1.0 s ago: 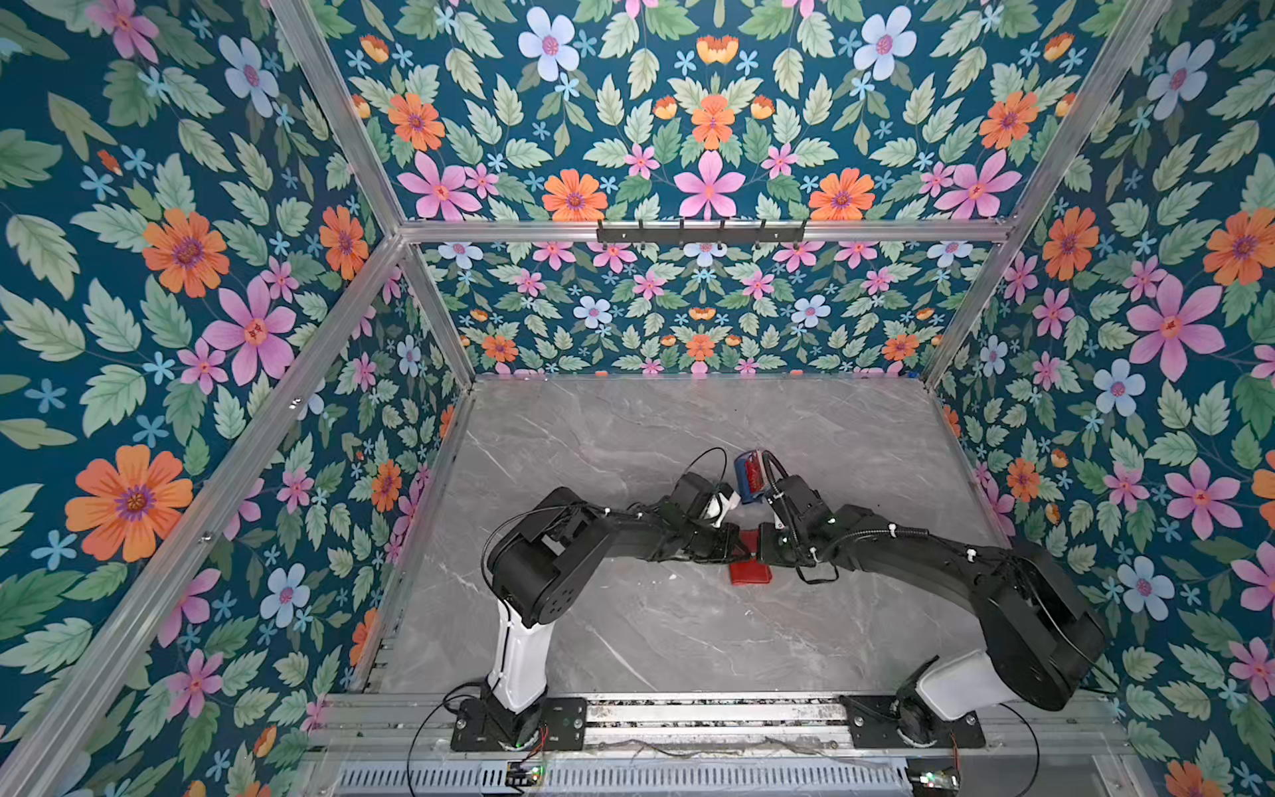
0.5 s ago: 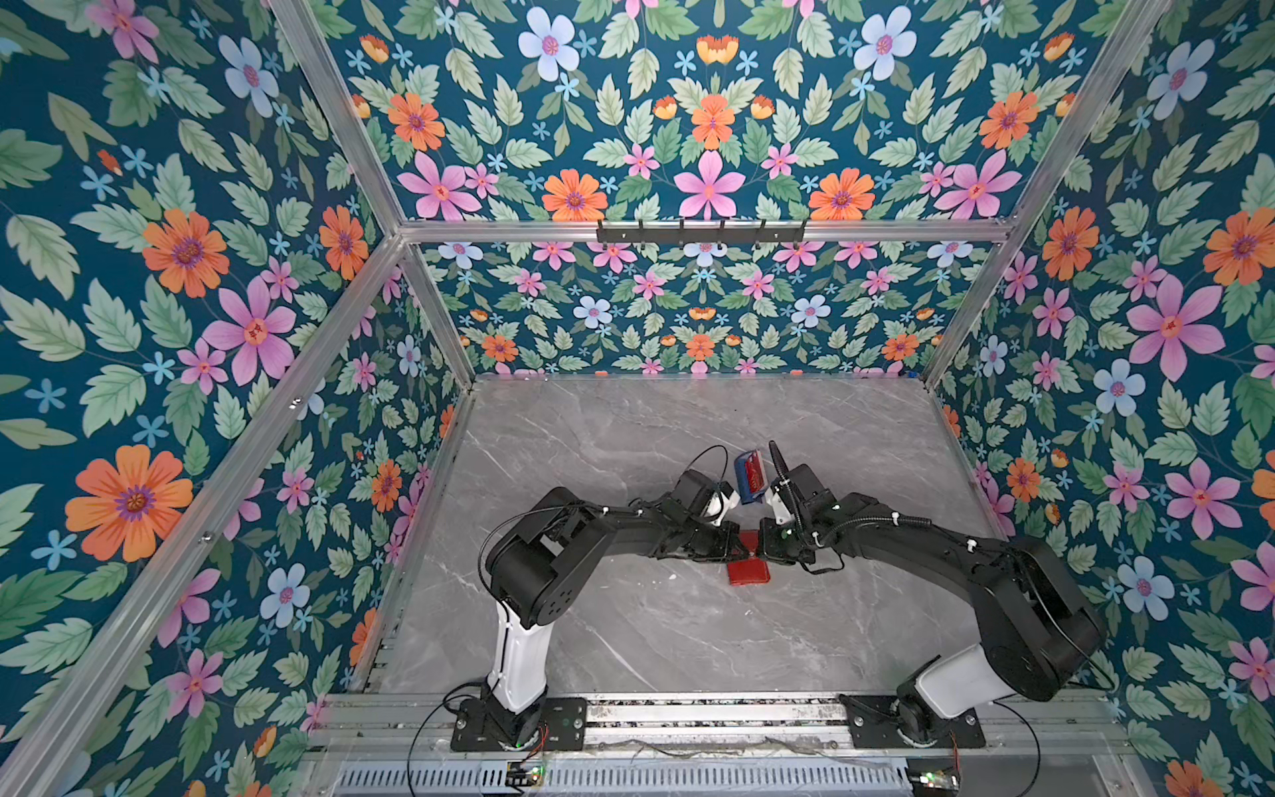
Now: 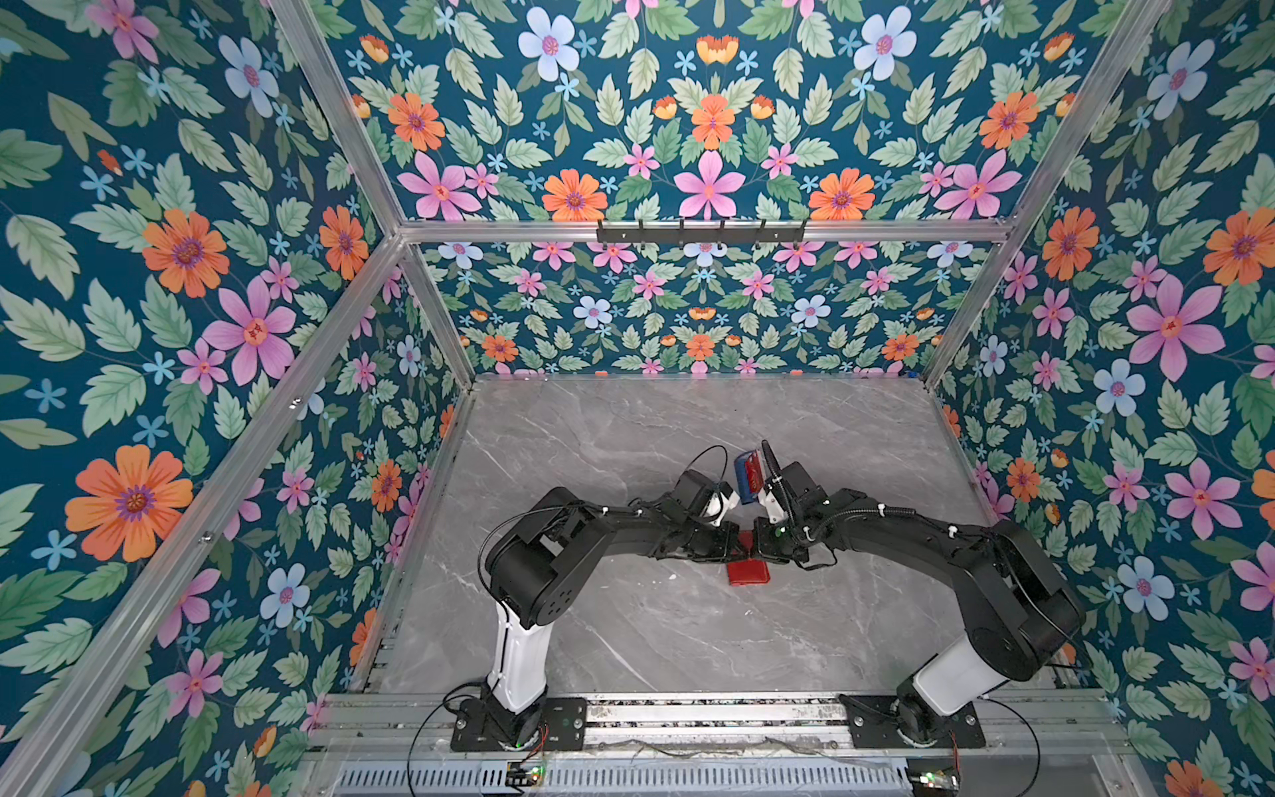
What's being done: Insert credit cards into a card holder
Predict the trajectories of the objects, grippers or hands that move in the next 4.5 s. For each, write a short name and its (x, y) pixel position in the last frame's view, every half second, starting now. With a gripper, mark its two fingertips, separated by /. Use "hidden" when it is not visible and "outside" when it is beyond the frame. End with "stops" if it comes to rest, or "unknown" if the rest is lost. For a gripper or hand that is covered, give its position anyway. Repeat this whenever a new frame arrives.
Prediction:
robot's left gripper: (747, 556)/(747, 556) (746, 557)/(746, 557) (741, 544)/(752, 544) (710, 514)/(729, 517) (596, 481)/(622, 482) (520, 488)/(550, 485) (491, 491)/(539, 480) stops
robot's right gripper: (751, 554)/(751, 554) (752, 558)/(753, 558) (758, 550)/(767, 551) (778, 535)/(790, 537) (838, 513)/(853, 515) (884, 503)/(902, 507) (876, 494)/(904, 501) (867, 489)/(897, 494) (855, 491)/(896, 496) (854, 486)/(902, 494)

